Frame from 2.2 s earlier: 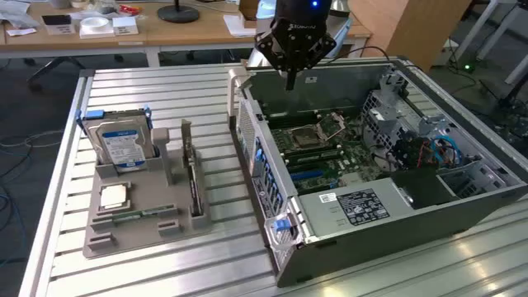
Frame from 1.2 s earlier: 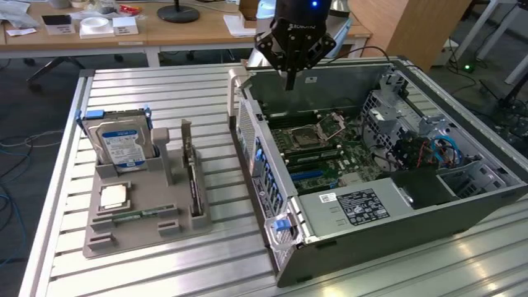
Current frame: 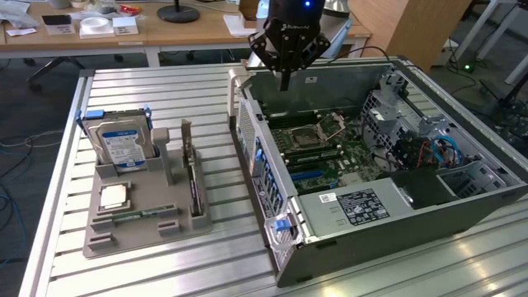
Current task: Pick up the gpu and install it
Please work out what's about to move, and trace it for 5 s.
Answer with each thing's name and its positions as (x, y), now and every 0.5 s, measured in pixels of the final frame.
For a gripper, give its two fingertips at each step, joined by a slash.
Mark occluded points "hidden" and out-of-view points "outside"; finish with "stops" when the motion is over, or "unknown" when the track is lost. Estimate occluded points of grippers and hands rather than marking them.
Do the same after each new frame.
gripper: (282, 87)/(282, 88) (279, 88)/(279, 88) (276, 88)/(276, 88) (270, 89)/(270, 89) (263, 90)/(262, 90) (257, 90)/(256, 90) (249, 91)/(249, 91) (241, 92)/(241, 92) (232, 93)/(232, 93) (224, 94)/(224, 94) (218, 95)/(217, 95)

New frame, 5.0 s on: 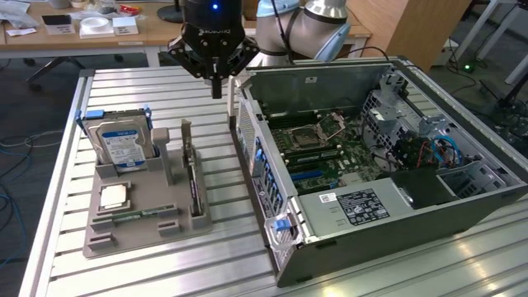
gripper: (218, 95)/(217, 95) (211, 96)/(210, 96) (204, 97)/(204, 97) (199, 98)/(199, 98) (193, 99)/(193, 99) (188, 100)/(187, 100) (184, 101)/(184, 101) stops

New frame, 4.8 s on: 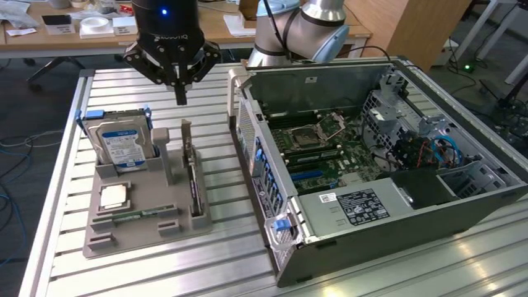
gripper: (182, 102)/(181, 102) (182, 103)/(182, 103) (182, 106)/(182, 106) (182, 108)/(182, 108) (183, 111)/(182, 111) (183, 113)/(182, 113) (183, 116)/(182, 116) (183, 119)/(183, 119) stops

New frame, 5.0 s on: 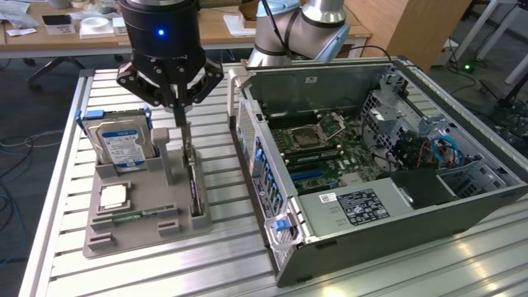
gripper: (181, 123)/(181, 123) (182, 124)/(181, 124) (182, 124)/(181, 124) (182, 124)/(181, 124) (182, 124)/(181, 124) (188, 124)/(175, 125) (193, 123)/(170, 125) (193, 124)/(170, 126) (193, 128)/(171, 130) (194, 133)/(172, 134) (194, 137)/(173, 139)

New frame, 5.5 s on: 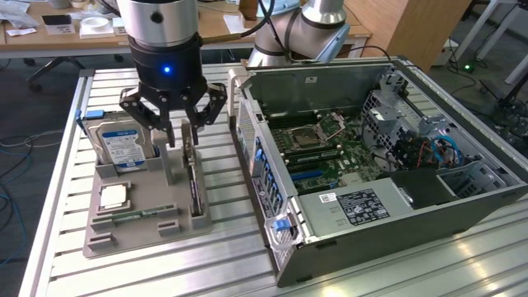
gripper: (194, 141)/(173, 143) (195, 145)/(174, 147) (195, 149)/(175, 151) (196, 152)/(175, 154) (196, 156)/(176, 158) (196, 158)/(177, 160) (196, 161)/(177, 163) (197, 164)/(177, 166) (197, 165)/(178, 167) (199, 166)/(180, 168) (200, 168)/(182, 170)

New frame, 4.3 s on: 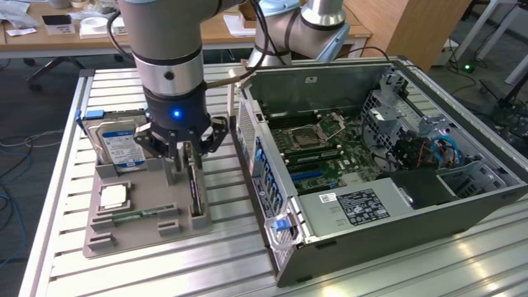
gripper: (198, 166)/(179, 168) (200, 167)/(181, 169) (201, 169)/(183, 171) (202, 171)/(183, 173) (202, 174)/(184, 176) stops

